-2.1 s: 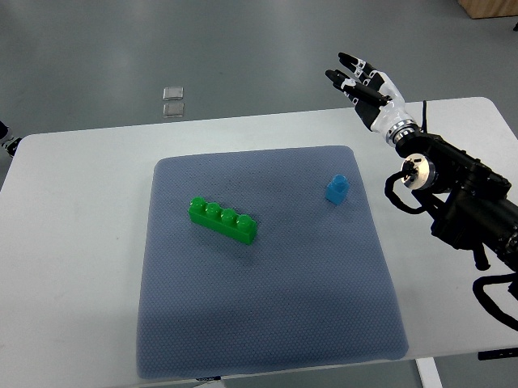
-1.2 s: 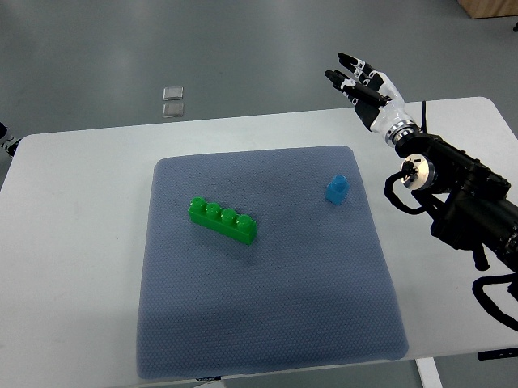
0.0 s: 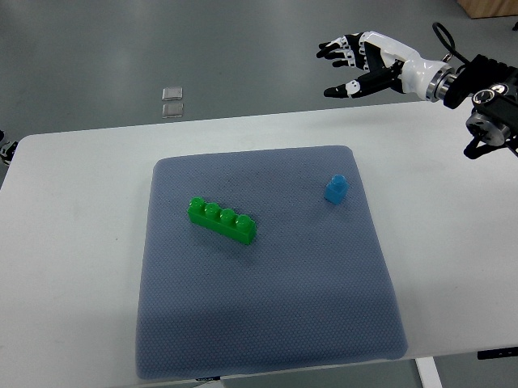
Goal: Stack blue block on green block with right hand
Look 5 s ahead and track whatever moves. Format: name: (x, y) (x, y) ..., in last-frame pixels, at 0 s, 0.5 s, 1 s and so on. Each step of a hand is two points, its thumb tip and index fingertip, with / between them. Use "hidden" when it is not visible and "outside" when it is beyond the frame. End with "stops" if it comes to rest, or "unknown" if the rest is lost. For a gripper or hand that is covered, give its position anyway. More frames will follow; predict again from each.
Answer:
blue block: (338, 189) (338, 189) (338, 189) (338, 189) (338, 189) (338, 189) (338, 189) (338, 189) (336, 189) (334, 188) (328, 180)
right robot hand: (325, 93)/(318, 55) (340, 154)/(316, 128) (345, 184)/(314, 164) (346, 190)/(315, 171) (348, 195)/(319, 176) (351, 199)/(322, 180) (352, 197)/(324, 180) (348, 195)/(323, 181) (345, 193)/(323, 182) (343, 191)/(325, 183) (337, 184)/(319, 176)

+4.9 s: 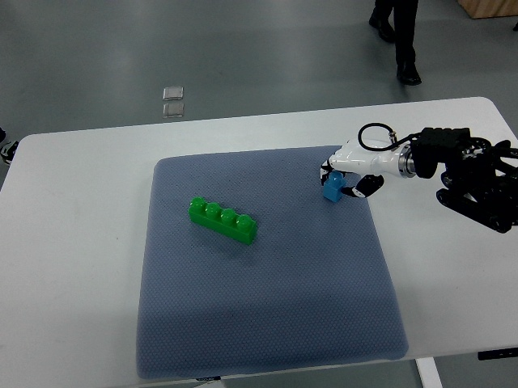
blue block: (334, 187) (306, 154) (230, 179) (232, 199) (231, 201) (229, 204) (226, 211) (230, 213) stops
right robot hand: (342, 191)/(325, 182) (316, 159)/(296, 151) (241, 180)/(218, 176) (244, 200)/(221, 197) (242, 203)/(219, 200) (240, 205)/(217, 202) (237, 212)/(214, 209) (241, 213)/(219, 210) (244, 211)/(222, 208) (244, 213)/(222, 209) (253, 206)/(225, 198)

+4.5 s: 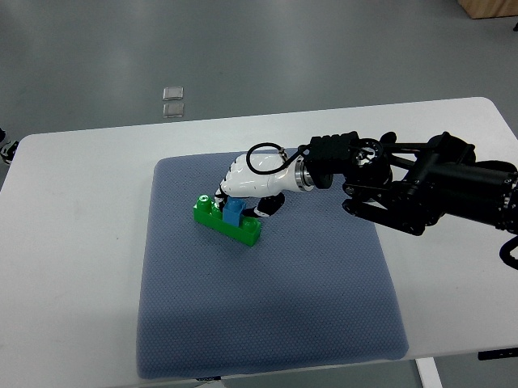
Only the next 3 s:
right robot hand: (244, 213)/(222, 209) (253, 206)/(225, 198) (262, 199)/(228, 188) (276, 133)/(250, 105) (301, 78)/(297, 43) (335, 64)/(350, 44) (348, 72)/(363, 63)

